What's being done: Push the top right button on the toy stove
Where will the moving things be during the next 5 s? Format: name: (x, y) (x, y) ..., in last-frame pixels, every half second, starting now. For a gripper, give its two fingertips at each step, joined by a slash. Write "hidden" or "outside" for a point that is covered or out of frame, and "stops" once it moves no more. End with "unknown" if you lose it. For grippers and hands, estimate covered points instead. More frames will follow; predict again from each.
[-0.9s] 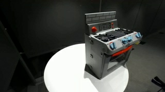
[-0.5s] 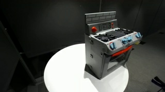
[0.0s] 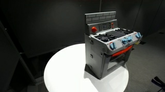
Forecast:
black robot gripper: outside (160, 14)/(164, 14) (145, 16)/(153, 15) (135, 18)/(144, 18) (133, 20)/(142, 19) (128, 22)/(136, 21) (124, 23)/(132, 22) (120, 23)/(128, 23) (116, 24)/(125, 24) (114, 24)/(123, 24) (113, 24)/(121, 25)

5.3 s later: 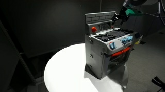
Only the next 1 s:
black robot gripper: (112, 24)/(121, 25) (119, 25)/(127, 25) (126, 26)/(134, 25)

